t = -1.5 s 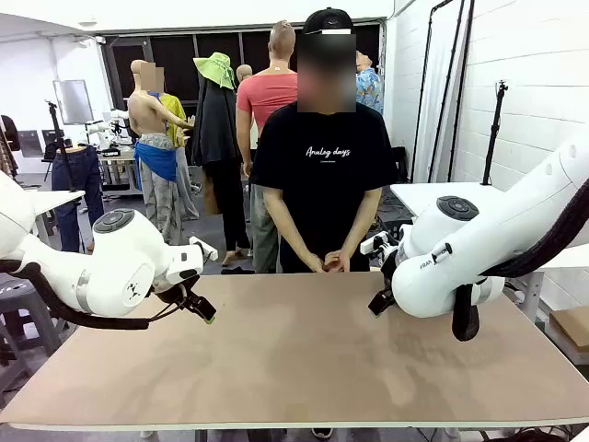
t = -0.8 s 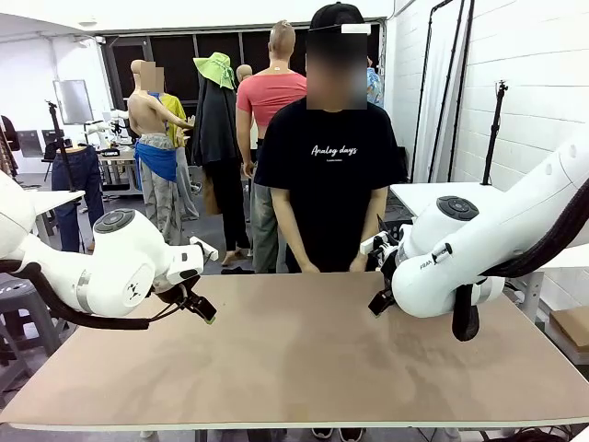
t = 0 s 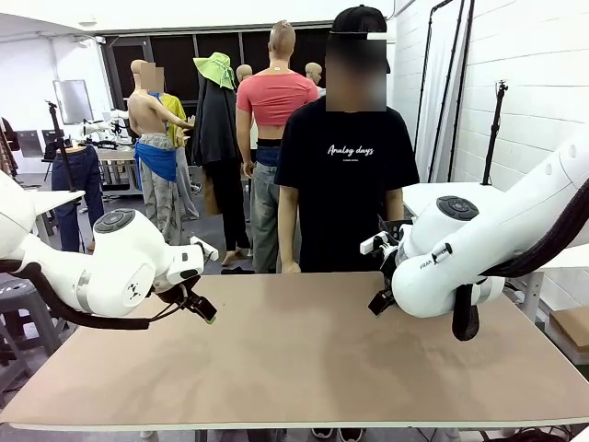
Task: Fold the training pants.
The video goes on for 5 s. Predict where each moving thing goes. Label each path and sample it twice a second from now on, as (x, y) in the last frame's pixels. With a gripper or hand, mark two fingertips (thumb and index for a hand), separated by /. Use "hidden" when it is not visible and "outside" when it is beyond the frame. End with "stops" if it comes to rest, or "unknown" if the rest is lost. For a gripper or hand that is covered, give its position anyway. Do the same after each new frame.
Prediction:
gray training pants: hidden hidden (423, 269) (423, 269) (423, 269) (423, 269) (423, 269) (423, 269) (415, 233) (320, 120) (284, 166)
hand on the left: (300, 274)/(295, 285) (303, 273)/(298, 285) (305, 273)/(301, 285) (306, 274)/(302, 285) (329, 243)/(327, 254) (376, 209)/(378, 219) (420, 237)/(424, 247) (440, 248)/(443, 259) (414, 180)/(419, 189) (286, 34)/(284, 33) (287, 102)/(282, 99)
robot's left gripper: (212, 321)/(187, 306) (208, 304)/(182, 289) (207, 289)/(180, 273) (200, 276)/(173, 260) stops
robot's right gripper: (399, 297)/(374, 314) (403, 280)/(377, 297) (405, 254)/(379, 272) (403, 241)/(378, 261) stops

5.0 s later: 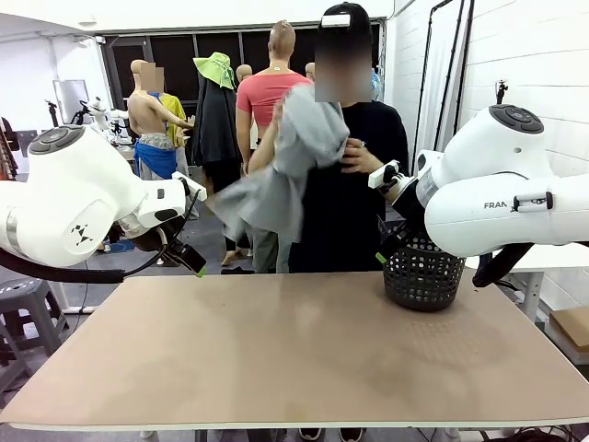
gray training pants: (284, 166) (300, 195) (315, 224) (315, 236) (315, 249) (313, 263) (305, 221) (298, 143) (299, 143) (300, 168) (310, 204)
hand on the left: (287, 102)/(282, 99) (290, 133)/(286, 144) (293, 164)/(291, 189) (286, 176)/(286, 196) (279, 188)/(281, 203) (274, 205)/(276, 216) (253, 143)/(256, 150) (227, 24)/(230, 31) (226, 15)/(226, 26) (216, 39)/(216, 49) (252, 75)/(251, 84)
hand on the right: (350, 140)/(340, 149) (327, 149)/(321, 157) (305, 157)/(303, 165) (326, 171)/(323, 180) (348, 184)/(343, 196) (359, 202)/(353, 213) (357, 137)/(352, 143) (360, 15)/(355, 20) (359, 9)/(352, 19) (358, 38)/(352, 50) (348, 79)/(341, 89)

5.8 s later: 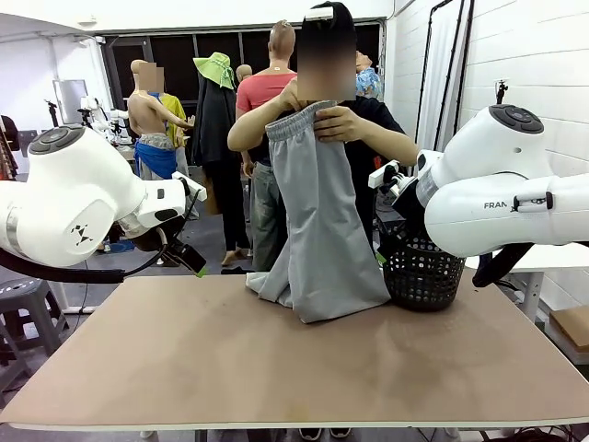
gray training pants: (322, 229) (316, 211) (307, 192) (304, 188) (298, 185) (291, 178) (291, 180) (298, 193) (298, 200) stops
hand on the left: (305, 99)/(302, 110) (286, 92)/(295, 87) (286, 82)/(294, 80) (296, 82)/(297, 91) (296, 76)/(297, 86) (295, 62)/(298, 72) (294, 64)/(298, 73) (293, 86)/(300, 95) (293, 108)/(295, 118) (295, 117)/(295, 128) (297, 111)/(297, 122)
hand on the right: (322, 108)/(316, 113) (319, 103)/(313, 104) (323, 100)/(316, 107) (329, 133)/(321, 142) (326, 187)/(318, 195) (330, 235)/(329, 250) (336, 201)/(336, 212) (337, 107)/(332, 111) (317, 111)/(310, 116) (308, 112)/(300, 117) (325, 116)/(325, 117)

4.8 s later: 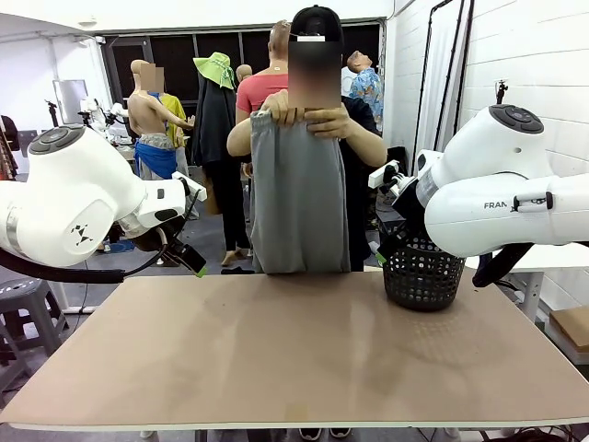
gray training pants: (299, 203) (292, 201) (293, 200) (294, 199) (306, 205) (304, 210) (304, 209) (304, 204) (306, 204) (304, 211) (306, 218)
hand on the left: (299, 112)/(299, 122) (294, 110)/(294, 122) (299, 110)/(296, 122) (303, 110)/(299, 123) (318, 127)/(314, 140) (319, 134)/(313, 149) (319, 134)/(313, 151) (318, 124)/(311, 141) (318, 122)/(313, 138) (316, 130)/(309, 146) (318, 138)/(312, 155)
hand on the right: (313, 110)/(305, 115) (342, 124)/(356, 119) outside outside outside outside outside outside outside outside outside
robot's left gripper: (201, 273)/(173, 256) (201, 273)/(173, 256) (201, 273)/(173, 256) (201, 273)/(173, 256) (201, 273)/(173, 256) (201, 273)/(173, 256) (193, 276)/(174, 251) (179, 286)/(176, 253) (178, 285)/(176, 253) (174, 272)/(181, 239) (194, 267)/(202, 234)
robot's right gripper: (406, 238)/(380, 258) (406, 238)/(380, 258) (405, 238)/(380, 258) (406, 238)/(380, 258) (406, 238)/(380, 258) (406, 238)/(380, 258) (414, 239)/(398, 265) (416, 235)/(414, 266) (418, 234)/(416, 265) (415, 230)/(416, 260) (393, 229)/(397, 258)

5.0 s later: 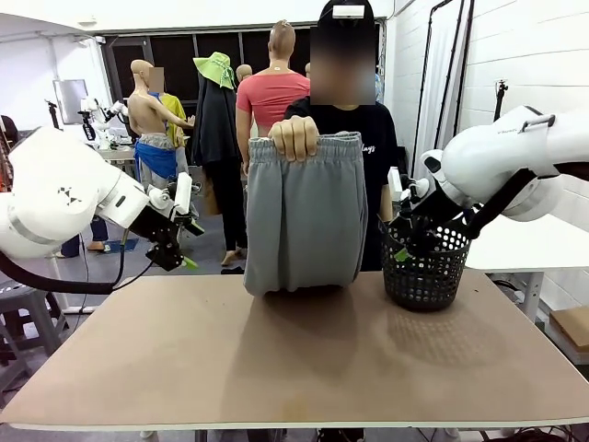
hand on the left: (318, 138)/(312, 155) (319, 142)/(313, 158) (320, 145)/(314, 162) (320, 147)/(315, 164) (321, 147)/(315, 164) (323, 147)/(317, 164) (324, 147)/(318, 162) (324, 146)/(318, 161) (325, 144)/(318, 160) (328, 140)/(318, 159) (344, 129)/(318, 158)
robot's left gripper: (194, 267)/(202, 234) (206, 266)/(209, 235) (209, 265)/(212, 234) (229, 261)/(231, 231) (236, 259)/(237, 228) (250, 250)/(250, 222) (261, 249)/(262, 222) (260, 251)/(261, 224) (274, 234)/(271, 208) (281, 217)/(276, 192) (285, 204)/(282, 185)
robot's right gripper: (393, 229)/(397, 258) (387, 225)/(388, 252) (386, 224)/(387, 252) (371, 225)/(373, 251) (366, 223)/(369, 250) (360, 220)/(362, 247) (355, 221)/(358, 248) (355, 222)/(359, 248) (342, 205)/(345, 229) (338, 191)/(343, 215) (335, 183)/(338, 205)

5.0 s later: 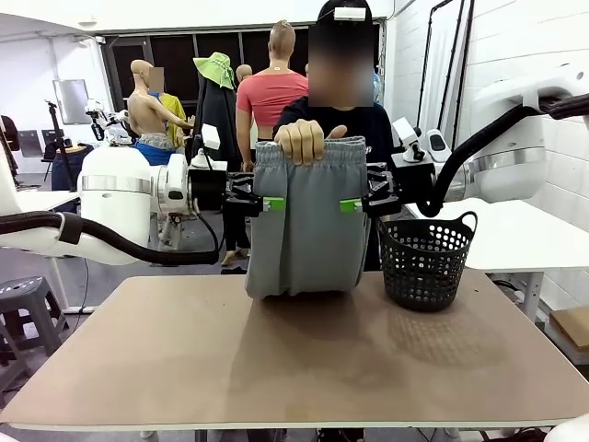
hand on the left: (344, 129)/(318, 158) (343, 128)/(318, 158) (342, 127)/(319, 159) (342, 127)/(320, 160) (341, 130)/(318, 162) (336, 126)/(317, 151) (316, 141)/(300, 136) (262, 230)/(257, 241) (271, 257)/(266, 268) stops
robot's left gripper: (285, 204)/(282, 185) (287, 204)/(284, 186) (293, 198)/(290, 181) (298, 193)/(297, 183) (297, 191)/(297, 189) (295, 197)/(295, 196) stops
robot's right gripper: (335, 183)/(338, 205) (329, 178)/(334, 196) (325, 181)/(330, 195) (322, 186)/(324, 192) (321, 190)/(321, 191) (319, 197)/(319, 197) stops

